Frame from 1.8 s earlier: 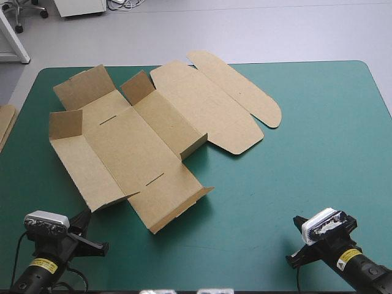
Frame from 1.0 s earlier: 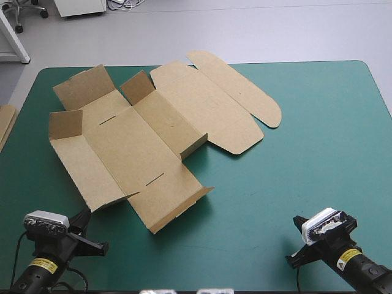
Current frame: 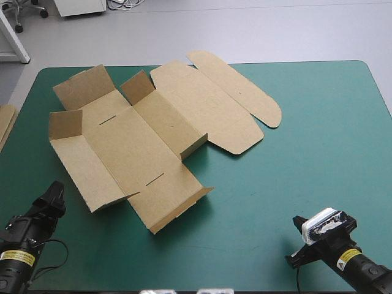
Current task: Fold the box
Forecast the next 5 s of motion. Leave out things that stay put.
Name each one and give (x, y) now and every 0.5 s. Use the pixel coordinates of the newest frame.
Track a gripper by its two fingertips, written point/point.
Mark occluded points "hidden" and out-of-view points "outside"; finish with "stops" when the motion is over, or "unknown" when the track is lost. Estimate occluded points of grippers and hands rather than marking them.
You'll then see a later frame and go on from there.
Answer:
brown cardboard box: (157, 132) (157, 132) (157, 132) (157, 132) (158, 131) (165, 134) (193, 154) (203, 173) (214, 181) (224, 188) (226, 192)
left gripper: (57, 182)/(62, 187) (87, 190)/(83, 193) (99, 184)/(91, 190) (111, 177)/(98, 187) (109, 175)/(101, 182) (106, 174)/(102, 177) (109, 171)/(106, 173) (110, 169)/(107, 170) (128, 157)/(125, 157) (146, 147)/(143, 145) (158, 144)/(156, 141)
right gripper: (295, 219)/(327, 213) (293, 219)/(325, 214) (293, 221)/(324, 214) (292, 222)/(324, 215) (292, 222)/(323, 215) (292, 222)/(323, 215) (292, 222)/(323, 215) (292, 221)/(323, 214) (297, 220)/(330, 213) (305, 220)/(338, 212) (321, 222)/(355, 215)

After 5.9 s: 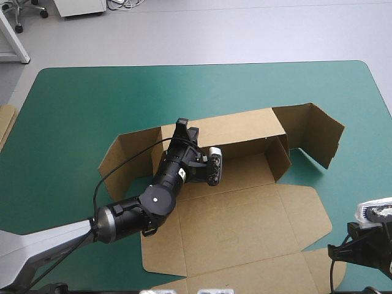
brown cardboard box: (229, 200) (229, 203) (231, 205) (230, 205) (230, 205) (230, 205) (229, 206) (227, 207) (226, 207) (224, 209) (221, 211)
left gripper: (182, 138)/(181, 135) (186, 154)/(185, 150) (193, 157)/(192, 154) (194, 158)/(193, 154) (194, 158)/(193, 154) (194, 158)/(193, 154) (193, 158)/(193, 154) (193, 158)/(193, 154) (193, 158)/(192, 154) (191, 157)/(191, 154) (190, 156)/(189, 153)
right gripper: (350, 225)/(386, 221) (347, 201)/(385, 196) (329, 122)/(367, 115) (305, 80)/(334, 71) (298, 89)/(323, 81) (304, 111)/(325, 99) (300, 127)/(316, 115) (294, 142)/(305, 129) (287, 156)/(294, 144) (283, 164)/(289, 148) (282, 170)/(286, 152)

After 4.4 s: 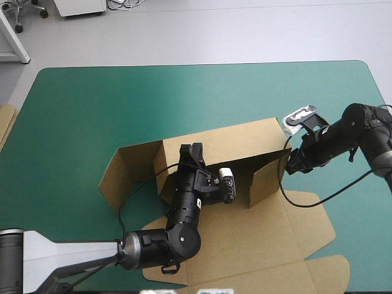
left gripper: (192, 157)/(191, 154) (190, 156)/(189, 153) (190, 156)/(189, 153) (190, 156)/(189, 153) (190, 156)/(189, 153) (191, 160)/(192, 152) (194, 170)/(198, 152) (197, 180)/(204, 151) (202, 196)/(212, 165) (214, 190)/(173, 145) (129, 132)/(97, 117)
right gripper: (283, 163)/(290, 148) (282, 168)/(287, 151) (280, 174)/(285, 153) (276, 173)/(283, 154) (268, 173)/(279, 159) (264, 169)/(276, 161) (264, 170)/(275, 164) (263, 171)/(273, 167) stops

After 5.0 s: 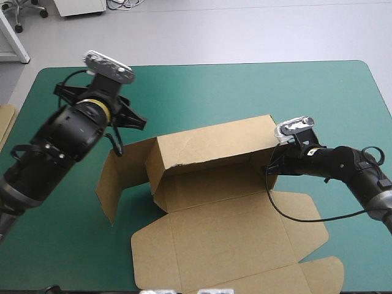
brown cardboard box: (219, 208) (217, 208) (219, 203) (224, 198) (227, 198) (229, 198) (229, 198) (229, 196) (229, 194) (234, 193) (235, 191)
left gripper: (127, 131)/(95, 116) (81, 145)/(61, 138) (62, 157)/(53, 154) (61, 162)/(58, 160) (62, 160)/(58, 159) (62, 157)/(59, 156) (62, 154)/(59, 152) (62, 153)/(59, 152) (62, 153)/(59, 151) (64, 150)/(61, 149) (66, 148)/(63, 147)
right gripper: (263, 169)/(273, 167) (263, 170)/(273, 168) (272, 159)/(281, 156) (277, 145)/(288, 142) (271, 139)/(284, 135) (268, 140)/(283, 136) (271, 149)/(285, 146) (268, 150)/(279, 148) (268, 146)/(278, 145) (280, 140)/(289, 138) (286, 140)/(294, 138)

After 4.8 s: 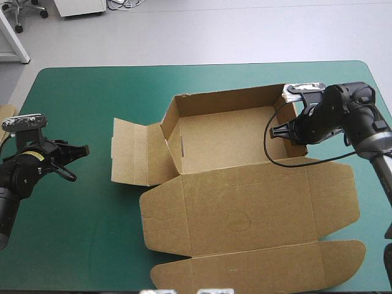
brown cardboard box: (239, 192) (228, 191) (228, 196) (228, 197) (228, 197) (231, 193) (232, 169) (245, 148) (247, 141) (247, 142) (248, 146)
left gripper: (66, 148)/(63, 147) (66, 149)/(63, 148) (66, 151)/(63, 150) (66, 151)/(62, 150) (66, 151)/(62, 150) (67, 147)/(63, 146) (54, 139)/(51, 138) (66, 131)/(63, 129) (113, 121)/(112, 118) (141, 109)/(140, 106) (153, 103)/(153, 100)
right gripper: (290, 138)/(298, 136) (281, 142)/(289, 141) (271, 139)/(286, 137) (268, 137)/(284, 134) (267, 135)/(282, 132) (270, 130)/(279, 127) (288, 105)/(295, 103) (310, 88)/(319, 86) (319, 78)/(329, 76) (311, 79)/(320, 77) (302, 81)/(310, 79)

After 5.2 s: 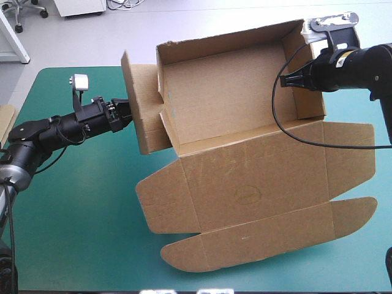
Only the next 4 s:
brown cardboard box: (248, 147) (248, 151) (244, 155) (232, 158) (220, 162) (211, 173) (201, 185) (191, 196) (191, 196)
left gripper: (156, 102)/(156, 99) (164, 102)/(164, 100) (169, 103)/(166, 100) (168, 102)/(160, 102) (167, 101)/(153, 103) (160, 110)/(149, 111) (154, 120)/(145, 120) (147, 130)/(141, 129) (149, 126)/(142, 126)
right gripper: (298, 82)/(307, 80) (294, 83)/(303, 81) (288, 85)/(297, 83) (279, 89)/(287, 87) (269, 93)/(277, 91) (257, 107)/(265, 105) (245, 121)/(252, 119) (233, 134)/(239, 133) (228, 135)/(241, 134)

